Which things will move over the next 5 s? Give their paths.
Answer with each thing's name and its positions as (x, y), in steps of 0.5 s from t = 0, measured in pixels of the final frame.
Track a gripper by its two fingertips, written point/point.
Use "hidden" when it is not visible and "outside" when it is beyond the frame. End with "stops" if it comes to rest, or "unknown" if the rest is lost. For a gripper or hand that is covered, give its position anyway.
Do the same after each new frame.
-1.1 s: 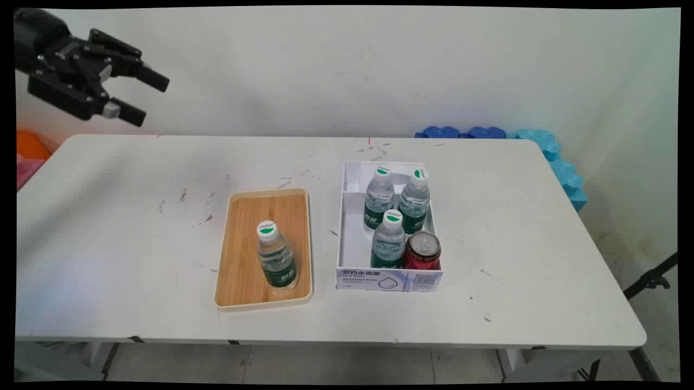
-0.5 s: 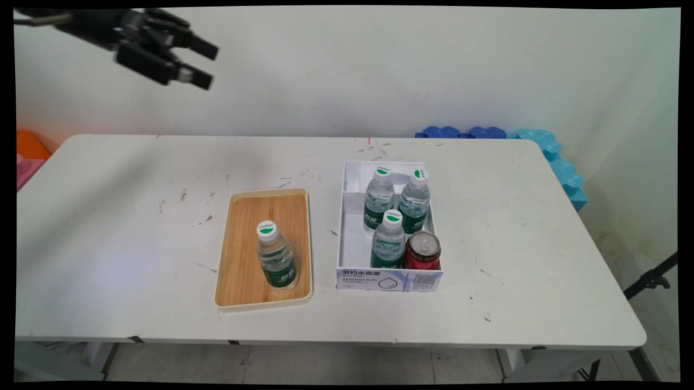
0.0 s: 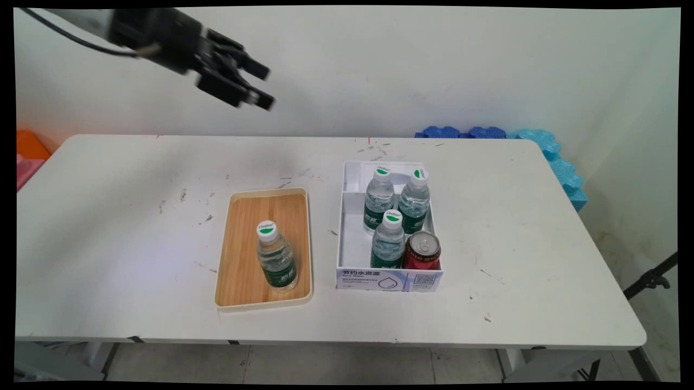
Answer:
clear water bottle with green label: (378, 202) (378, 202) (378, 202) (378, 202) (378, 202) (379, 199) (378, 193) (360, 170) (322, 151) (281, 156) (275, 172)
black two-finger gripper: (271, 104)/(268, 74) (322, 154)/(315, 123) (351, 184)/(344, 153) (371, 197)/(363, 166) (380, 201)/(374, 169) (387, 200)/(381, 176) (386, 193)/(380, 172) (366, 169)/(361, 145) (326, 150)/(322, 123) (281, 156)/(279, 127) (275, 172)/(273, 144)

